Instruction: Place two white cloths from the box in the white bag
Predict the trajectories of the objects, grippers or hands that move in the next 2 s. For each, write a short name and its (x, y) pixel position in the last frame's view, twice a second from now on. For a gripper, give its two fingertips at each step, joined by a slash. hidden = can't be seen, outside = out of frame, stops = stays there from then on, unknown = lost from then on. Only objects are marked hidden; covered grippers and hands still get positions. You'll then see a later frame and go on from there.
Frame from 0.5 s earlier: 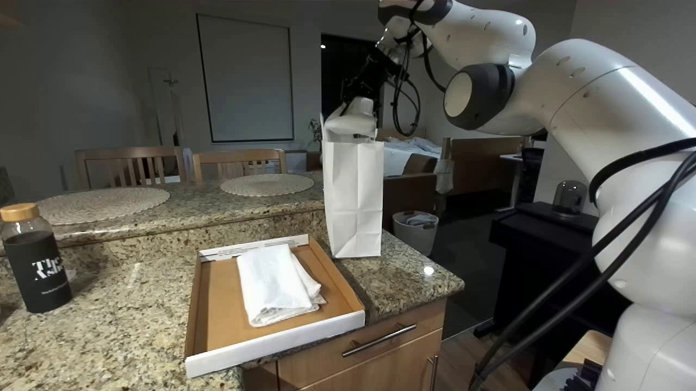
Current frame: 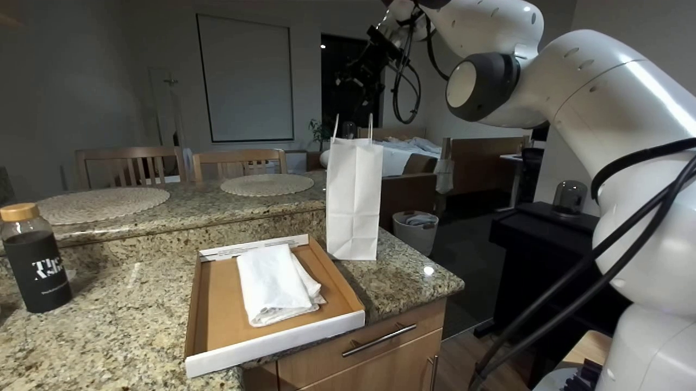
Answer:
gripper: (356, 110)/(336, 95) (364, 91)/(336, 78) (351, 79)/(318, 75) (311, 86)/(274, 83) (291, 102)/(253, 95)

